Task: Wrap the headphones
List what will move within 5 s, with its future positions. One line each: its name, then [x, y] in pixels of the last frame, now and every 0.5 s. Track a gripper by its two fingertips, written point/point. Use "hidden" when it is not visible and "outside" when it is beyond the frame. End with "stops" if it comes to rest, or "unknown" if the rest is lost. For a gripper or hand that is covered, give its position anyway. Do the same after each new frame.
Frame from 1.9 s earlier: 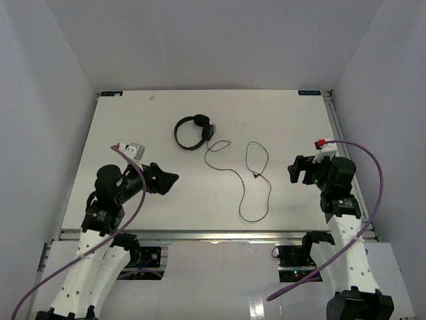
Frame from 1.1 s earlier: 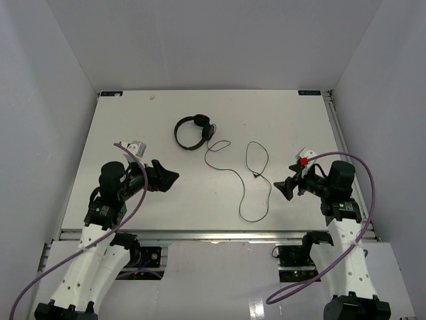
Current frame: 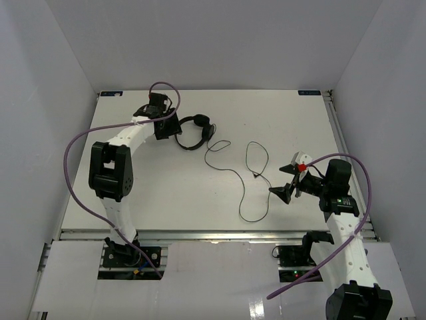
black headphones: [195, 132] [195, 132] [196, 134] [194, 141] [191, 139] [192, 137] [197, 129] [200, 124] [200, 114] [195, 94] [192, 78]
thin black headphone cable: [242, 175] [242, 175] [242, 175] [242, 176] [241, 176] [241, 175] [242, 172] [242, 169] [244, 165] [243, 155] [243, 147]
robot's left gripper: [168, 137]/[181, 133] [173, 141]/[183, 138] [175, 140]/[180, 139] [176, 143]/[177, 143] [164, 138]/[165, 138] [168, 142]/[169, 141] [175, 137]/[176, 136] [179, 137]/[180, 136] [181, 128]/[182, 127] [182, 110]/[182, 110] [179, 94]/[179, 93]
robot's right gripper: [269, 187]/[279, 169] [269, 187]/[279, 169] [269, 187]/[279, 169] [270, 189]/[280, 170] [273, 184]/[279, 161] [263, 165]/[270, 145] [240, 166]/[242, 146] [225, 156]/[226, 133] [214, 146]/[215, 136] [215, 149]/[215, 149] [224, 150]/[224, 149]

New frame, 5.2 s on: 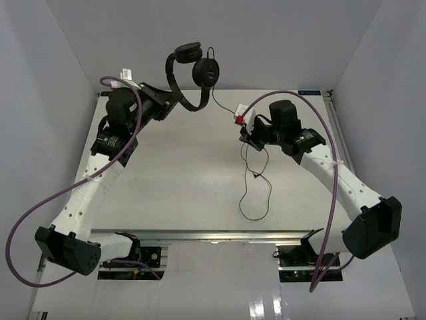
black headphones: [193, 75] [218, 102] [223, 120] [221, 142] [221, 153] [222, 162] [225, 164] [228, 165] [229, 156] [227, 132] [229, 122]
thin black headphone cable: [244, 145] [253, 158] [256, 166] [256, 173] [256, 175] [256, 175] [255, 172] [254, 168] [253, 166] [252, 165] [248, 163]
robot's left gripper: [182, 95]/[182, 94] [197, 112]/[197, 112] [202, 127]/[203, 127] [198, 142]/[199, 142] [196, 147]/[197, 147] [203, 153]/[204, 153] [209, 159]/[210, 159] [210, 159]/[211, 159] [210, 149]/[210, 149] [201, 130]/[202, 130] [204, 122]/[205, 122]
robot's right gripper: [240, 139]/[240, 139] [260, 131]/[260, 131] [249, 119]/[249, 119] [244, 113]/[244, 113] [247, 115]/[247, 114] [236, 115]/[236, 115] [250, 102]/[250, 102] [248, 110]/[248, 110] [237, 127]/[238, 126] [225, 143]/[225, 142] [220, 146]/[219, 143]

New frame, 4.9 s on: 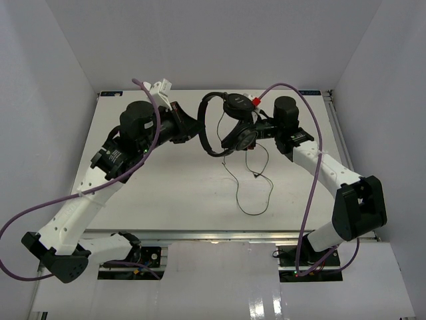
black headphones: [229, 124] [228, 115] [216, 98] [204, 87] [190, 87] [200, 118] [208, 142] [216, 165] [220, 171] [222, 168] [222, 156]
thin black headphone cable: [248, 163] [248, 159] [243, 155] [238, 152] [231, 149] [240, 153] [246, 162] [249, 172] [250, 176] [250, 175] [249, 172]
robot's left gripper: [203, 124]/[204, 124] [203, 116]/[204, 116] [193, 105]/[193, 104] [178, 96]/[179, 96] [158, 93]/[159, 93] [171, 117]/[172, 117] [182, 140]/[183, 140] [194, 161]/[195, 161] [198, 164]/[199, 165] [200, 161]/[201, 161] [198, 149]/[199, 150]
robot's right gripper: [221, 145]/[221, 143] [213, 155]/[212, 152] [214, 174]/[214, 173] [214, 179]/[214, 179] [218, 175]/[218, 174] [235, 148]/[235, 148] [243, 134]/[243, 134] [239, 141]/[239, 141] [236, 147]/[236, 147] [228, 154]/[228, 154] [223, 165]/[223, 162]

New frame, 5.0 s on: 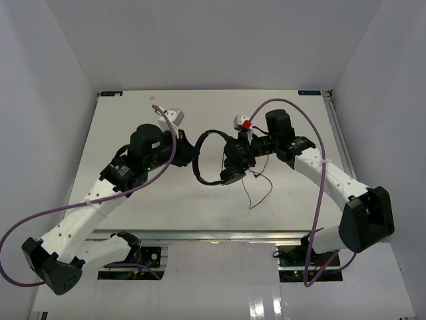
black headphones: [222, 158] [222, 135] [202, 108] [190, 93] [200, 130] [214, 157] [222, 168] [226, 172] [227, 175] stops
thin black headphone cable: [249, 173] [245, 157] [233, 137] [227, 134] [239, 151] [244, 166] stops
robot's left gripper: [198, 151]/[199, 151] [195, 127]/[196, 127] [173, 111]/[174, 111] [163, 102]/[164, 102] [171, 135]/[172, 135] [192, 154]/[193, 154] [201, 166]/[201, 166] [204, 170]/[205, 170] [205, 172]/[206, 172] [206, 172]/[207, 172] [209, 170]/[210, 170]
robot's right gripper: [224, 165]/[223, 162] [223, 176]/[222, 174] [225, 186]/[225, 186] [229, 176]/[229, 176] [242, 143]/[242, 143] [239, 135]/[239, 135] [241, 127]/[241, 127] [238, 126]/[238, 126] [233, 136]/[233, 136] [232, 138]/[232, 138] [232, 143]/[232, 143]

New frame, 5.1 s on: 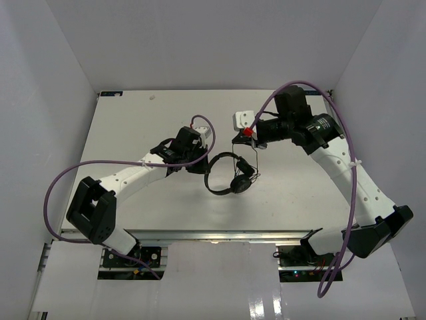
black headphones: [230, 174] [230, 176] [231, 177] [228, 178] [230, 176] [232, 175] [236, 172] [240, 150] [238, 125] [214, 98] [200, 105]
thin black headphone cable: [245, 167] [244, 167] [245, 165] [247, 166] [252, 170] [256, 175] [256, 176] [251, 166] [240, 149] [226, 131] [219, 133]
robot's left gripper: [209, 171]/[210, 171] [210, 174]/[211, 174] [211, 173]/[212, 173] [207, 174]/[208, 174] [210, 172]/[211, 172] [210, 167]/[210, 167] [215, 166]/[216, 166] [222, 145]/[222, 145] [216, 123]/[216, 123] [192, 107]/[192, 106] [162, 103]/[163, 102]
robot's right gripper: [231, 142]/[231, 142] [229, 140]/[229, 140] [232, 136]/[232, 135] [242, 132]/[242, 132] [247, 134]/[247, 134] [251, 145]/[251, 145] [236, 152]/[236, 151] [229, 163]/[230, 160] [227, 175]/[227, 172] [225, 175]/[225, 175] [222, 171]/[222, 171]

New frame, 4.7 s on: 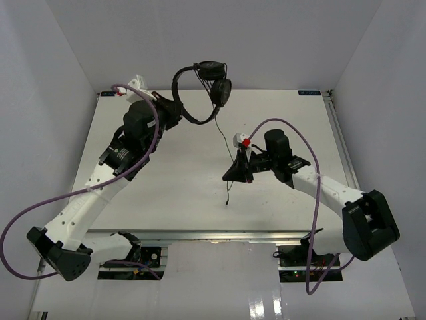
black headphones: [202, 91] [198, 116] [196, 142] [211, 169] [219, 172] [223, 168] [227, 154] [225, 135] [218, 120] [212, 113] [210, 122]
thin black headphone cable: [218, 129] [220, 137] [221, 146] [227, 158] [238, 160] [240, 163] [239, 157] [236, 143] [229, 132] [223, 128] [222, 131]
robot's left gripper: [179, 102]/[180, 102] [155, 115]/[156, 115] [173, 143]/[174, 143] [191, 164]/[192, 165] [198, 166]/[198, 166] [205, 163]/[206, 164] [209, 146]/[209, 146] [203, 129]/[203, 129] [193, 122]/[194, 122] [189, 121]/[190, 120] [189, 126]/[190, 126]
robot's right gripper: [222, 178]/[222, 178] [227, 158]/[227, 158] [229, 142]/[229, 142] [233, 132]/[233, 132] [246, 139]/[246, 139] [237, 150]/[237, 149] [229, 162]/[229, 161] [228, 169]/[228, 167] [230, 170]/[230, 169] [229, 172]/[229, 171] [227, 174]/[227, 174]

